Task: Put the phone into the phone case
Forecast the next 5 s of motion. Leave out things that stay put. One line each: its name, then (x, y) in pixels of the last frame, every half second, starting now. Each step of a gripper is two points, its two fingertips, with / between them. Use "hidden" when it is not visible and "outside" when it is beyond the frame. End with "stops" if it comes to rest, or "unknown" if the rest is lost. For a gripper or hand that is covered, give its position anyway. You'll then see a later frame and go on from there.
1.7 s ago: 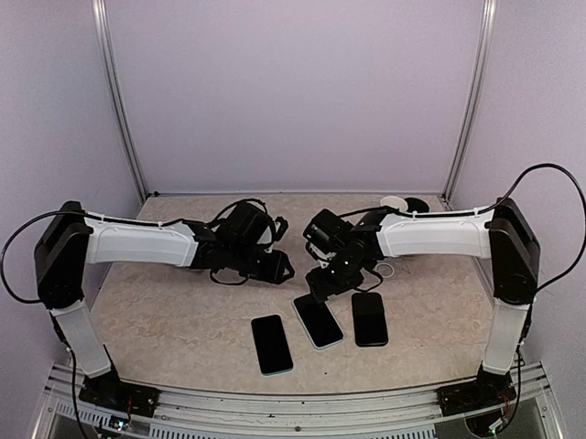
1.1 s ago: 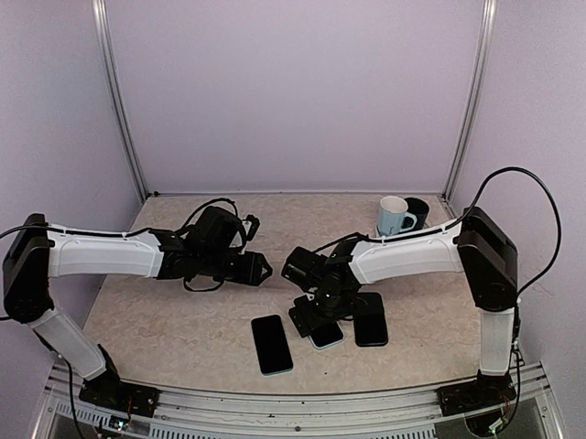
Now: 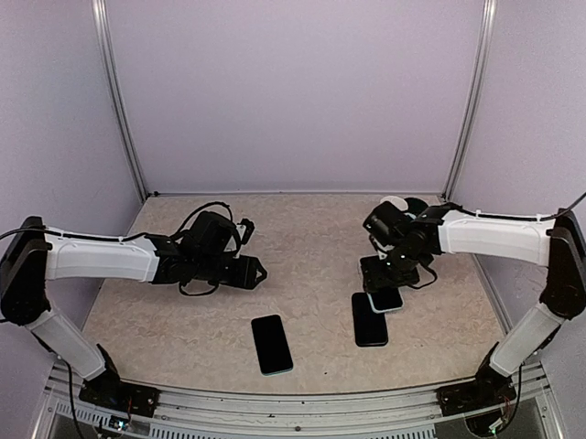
phone in light blue case: (381, 286) (402, 298) (418, 307) stops
clear phone case with white ring: hidden hidden (385, 270) (385, 270) (379, 265) (367, 247) (333, 202) (308, 182) (302, 190) (289, 219) (296, 246)
robot's left gripper: (249, 272)/(265, 275) (239, 280)/(255, 283) (229, 322)/(239, 325) (236, 335)/(245, 339) (238, 333)/(248, 337) (241, 294)/(257, 300) (269, 211)/(306, 239) (301, 191)/(324, 206) (302, 198)/(306, 200) (285, 227)/(287, 230) (292, 252)/(294, 255)
robot's right gripper: (366, 289)/(393, 284) (405, 311)/(430, 307) (365, 281)/(394, 273) (358, 269)/(376, 255) (355, 275)/(366, 270) (345, 238)/(345, 238) (306, 173)/(306, 173) (295, 171)/(295, 171) (291, 174)/(307, 181) (322, 230)/(331, 210) (309, 251)/(311, 238)

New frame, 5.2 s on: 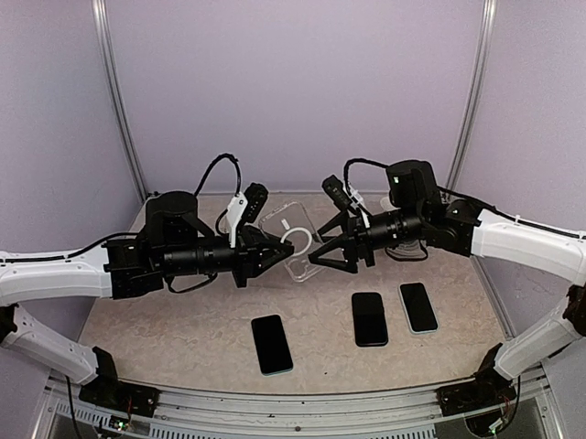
clear phone case with white ring: (294, 241) (278, 218) (308, 233) (313, 261) (302, 258) (285, 224) (293, 214) (309, 278) (320, 323) stops
robot's left gripper: (289, 246)/(291, 249) (276, 226)/(277, 228) (270, 218)/(292, 242) (290, 249)/(302, 285) (296, 271)/(298, 275) (273, 235)/(275, 238) (281, 233)/(285, 239) (227, 259)/(264, 263) (213, 299)/(248, 307) (192, 291)/(229, 288) (174, 289)/(210, 281)
robot's right gripper: (310, 259)/(314, 240) (311, 243)/(312, 235) (330, 229)/(331, 227) (345, 266)/(345, 263) (335, 267)/(336, 245) (315, 247)/(325, 218) (298, 222)/(298, 221) (319, 303)/(320, 303) (327, 313)/(340, 312) (272, 303)/(310, 289) (251, 348)/(290, 334)

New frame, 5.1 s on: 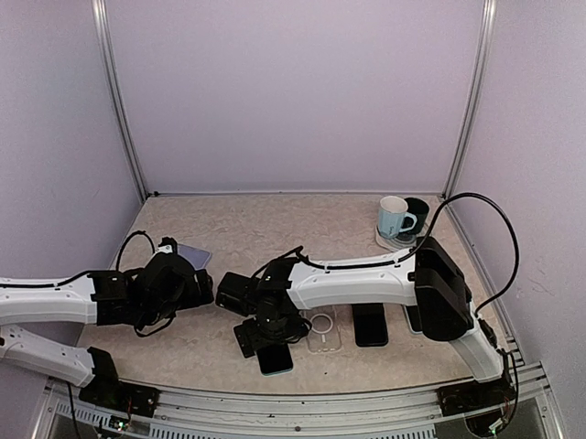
black phone with teal edge: (272, 345) (266, 346) (270, 347) (292, 308) (318, 314) (321, 320) (321, 323) (322, 323) (322, 322) (320, 322) (314, 313)
clear phone case with white ring: (321, 324) (321, 324) (321, 324) (321, 324) (321, 324) (321, 324) (321, 324) (322, 324) (322, 324) (320, 323) (314, 313)
robot's left gripper: (175, 288)/(211, 280) (169, 287)/(205, 279) (171, 288)/(206, 281) (178, 281)/(214, 276) (190, 284)/(226, 281) (192, 283)/(228, 280) (192, 283)/(228, 280) (192, 282)/(227, 280) (193, 283)/(228, 280) (208, 284)/(242, 283) (254, 282)/(279, 278)
robot's right gripper: (250, 350)/(289, 337) (246, 355)/(284, 342) (260, 352)/(286, 341) (276, 307)/(305, 301) (305, 315)/(333, 313) (308, 321)/(336, 319) (307, 323)/(334, 320) (302, 325)/(342, 321) (305, 331)/(339, 328) (305, 329)/(334, 324) (299, 320)/(326, 312)

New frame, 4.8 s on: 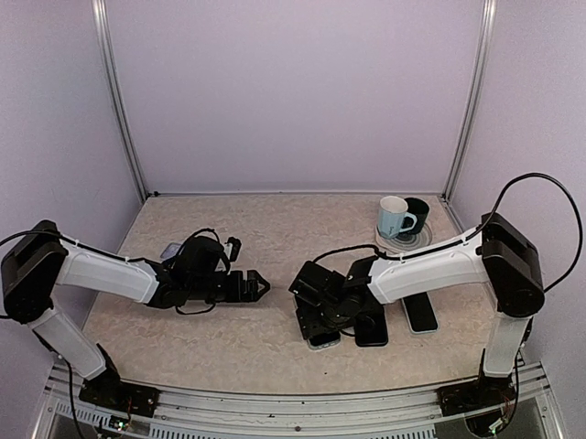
black phone with teal edge: (317, 320) (308, 297) (305, 287) (304, 287) (302, 272) (304, 262) (305, 258) (313, 259) (315, 276) (310, 274) (311, 268)
clear phone case with white ring: (317, 321) (308, 298) (305, 288) (304, 288) (302, 272) (304, 262) (305, 257) (313, 258) (315, 274) (310, 273) (311, 268)
robot's left gripper: (240, 288)/(268, 286) (270, 292)/(291, 284) (292, 279)/(297, 277) (299, 274)/(301, 273) (293, 242)/(293, 244) (294, 252)/(294, 255) (298, 239)/(300, 264) (308, 246)/(308, 250) (311, 265)/(312, 268) (310, 261)/(311, 265) (298, 244)/(306, 259)
robot's right gripper: (304, 327)/(331, 320) (293, 305)/(319, 296) (292, 301)/(318, 291) (294, 299)/(326, 283) (323, 275)/(340, 238) (321, 290)/(319, 273) (321, 278)/(321, 275) (326, 284)/(325, 266) (325, 258)/(325, 240) (322, 269)/(321, 239) (317, 285)/(318, 283)

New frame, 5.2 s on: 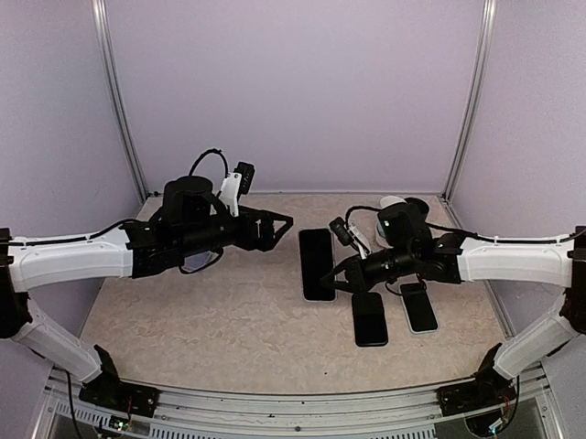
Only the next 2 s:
black phone with teal edge: (317, 264) (321, 307) (319, 315) stops
clear phone case with white ring: (317, 264) (321, 307) (319, 315) stops
robot's left gripper: (261, 215)/(291, 222) (238, 252)/(271, 248) (236, 253)/(269, 249) (163, 224)/(196, 213) (116, 237)/(147, 222)
robot's right gripper: (322, 283)/(323, 283) (321, 318)/(322, 319) (317, 313)/(343, 318) (394, 203)/(421, 207) (436, 241)/(465, 251)

